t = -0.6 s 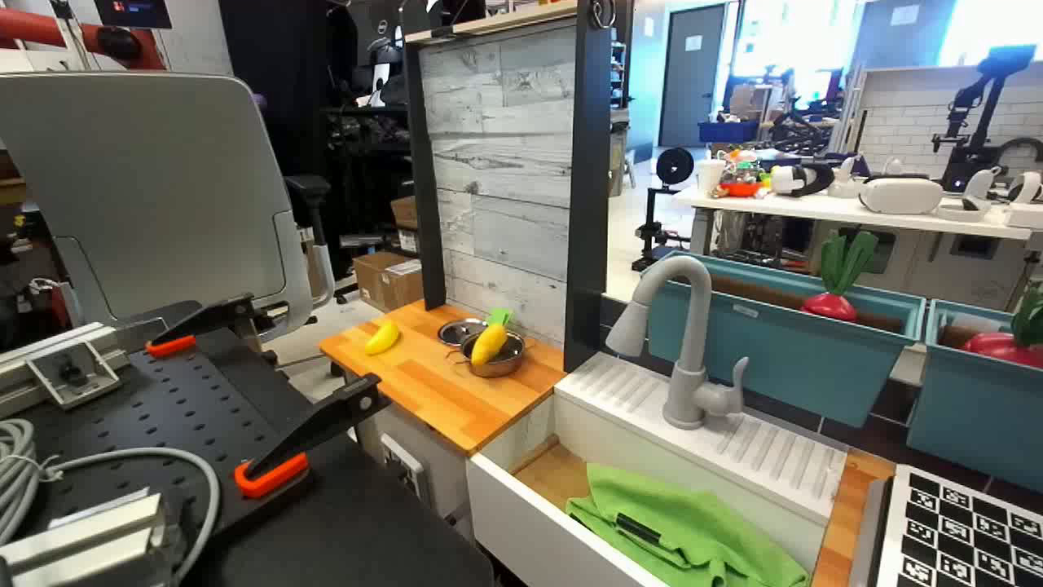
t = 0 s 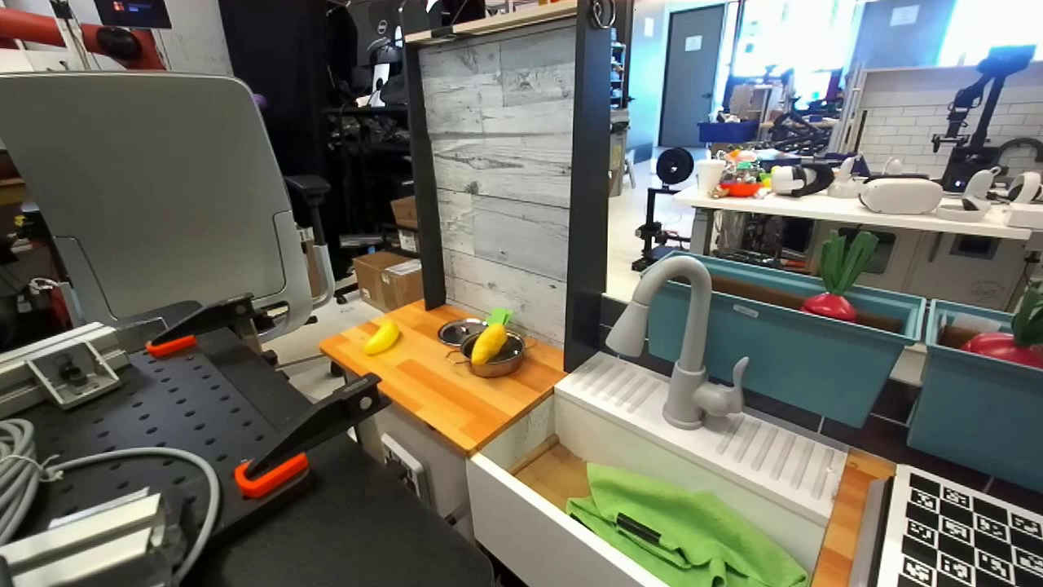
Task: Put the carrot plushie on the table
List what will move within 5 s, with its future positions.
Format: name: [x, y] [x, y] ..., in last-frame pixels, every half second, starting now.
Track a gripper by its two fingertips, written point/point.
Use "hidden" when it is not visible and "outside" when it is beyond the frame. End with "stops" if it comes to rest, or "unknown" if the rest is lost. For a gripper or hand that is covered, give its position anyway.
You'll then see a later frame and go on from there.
gripper: outside [372, 20]/[317, 33] [399, 139]/[340, 140] [434, 211]/[379, 204] [464, 246]/[416, 237] [476, 284]/[435, 272] [491, 321]/[452, 307] [498, 340]/[461, 326] [490, 347]/[467, 339] [477, 345]/[475, 344] [477, 344]/[476, 343]

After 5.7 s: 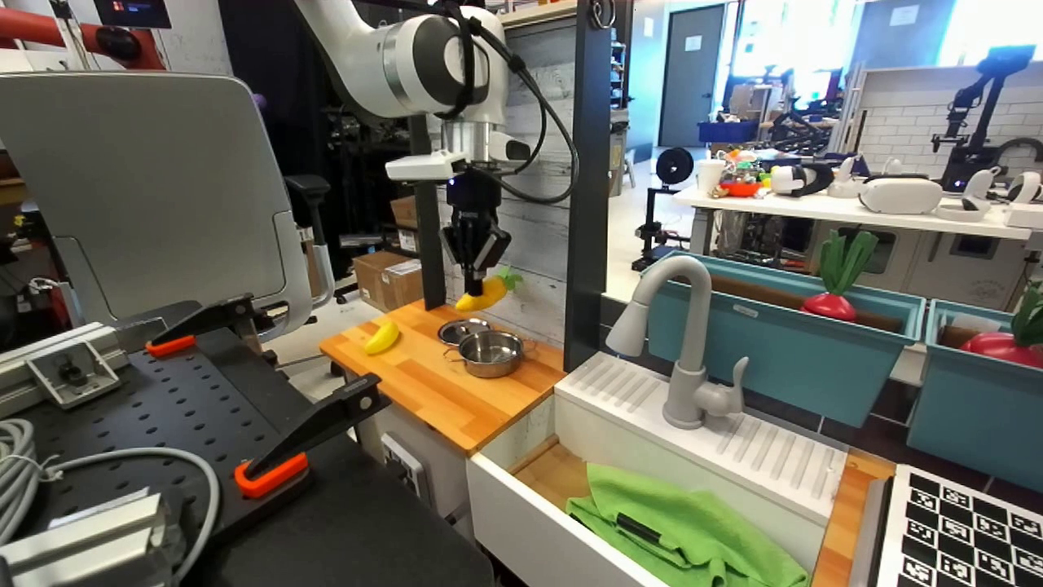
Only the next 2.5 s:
orange carrot plushie: [489, 292] [456, 287] [426, 304] [415, 328] stops
gripper: [475, 297]/[474, 296] [448, 282]/[446, 282] [419, 308]/[418, 308] [407, 331]/[405, 332] [421, 329]/[397, 330] [432, 313]/[389, 316]

